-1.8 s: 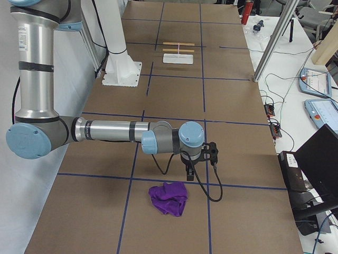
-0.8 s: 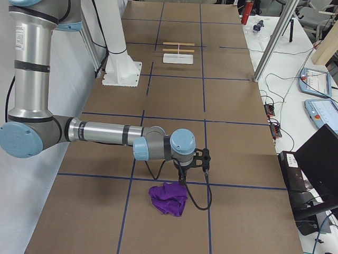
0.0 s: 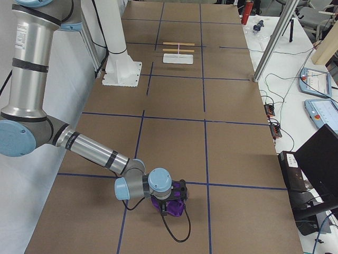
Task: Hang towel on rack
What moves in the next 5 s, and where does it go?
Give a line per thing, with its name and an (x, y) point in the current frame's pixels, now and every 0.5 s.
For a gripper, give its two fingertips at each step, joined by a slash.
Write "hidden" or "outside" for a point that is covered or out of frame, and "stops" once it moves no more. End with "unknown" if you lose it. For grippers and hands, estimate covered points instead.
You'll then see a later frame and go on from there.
purple towel: (169, 199) (169, 199) (171, 197) (191, 176) (210, 152) (219, 118) (227, 84) (219, 63) (203, 48) (197, 43) (194, 43)
robot's left gripper: outside outside outside outside outside outside (213, 2)/(212, 3) (213, 8)/(214, 4) (211, 15)/(213, 9) (211, 21)/(211, 16) (206, 29)/(204, 25)
robot's right gripper: (164, 191)/(164, 209) (161, 193)/(162, 211) (162, 199)/(163, 205) (172, 187)/(172, 189) (208, 154)/(208, 156) (234, 121)/(234, 123) (231, 85)/(231, 86) (211, 58)/(212, 59) (196, 46)/(196, 47) (191, 46)/(191, 47) (186, 45)/(186, 45)

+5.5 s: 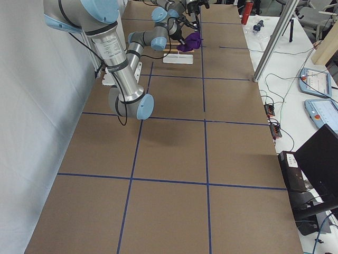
purple towel: (191, 42) (191, 42) (190, 42) (190, 43) (190, 45) (190, 47) (187, 49) (184, 51) (182, 48) stops
robot's left gripper: (199, 36)/(196, 32) (196, 37)/(195, 35) (195, 35)/(194, 35) (193, 35)/(193, 35) (193, 35)/(193, 35) (191, 36)/(190, 36) (187, 42)/(187, 42) (187, 41)/(187, 41) (183, 37)/(183, 37) (181, 35)/(181, 35) (183, 37)/(183, 38)
robot's right gripper: (185, 44)/(186, 45) (185, 44)/(186, 45) (185, 44)/(185, 45) (181, 40)/(186, 47) (178, 47)/(184, 56) (183, 60)/(189, 70) (191, 75)/(197, 86) (197, 95)/(204, 106) (197, 110)/(203, 122) (196, 113)/(201, 126) (195, 113)/(201, 126)

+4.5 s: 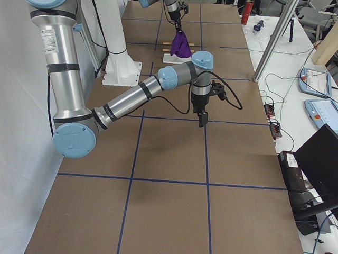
robot's left gripper: (182, 35)/(181, 35) (183, 38)/(183, 38) (185, 37)/(184, 39) (191, 28)/(189, 35) (197, 19)/(195, 27) (206, 5)/(202, 12) outside outside/(191, 1) stops
robot's right gripper: (195, 113)/(201, 126) (195, 113)/(201, 126) (195, 113)/(201, 126) (196, 113)/(202, 126) (194, 125)/(198, 138) (194, 137)/(197, 153) (192, 152)/(194, 170) (191, 155)/(191, 174) (189, 156)/(189, 176) (185, 161)/(184, 181) (184, 164)/(183, 184)

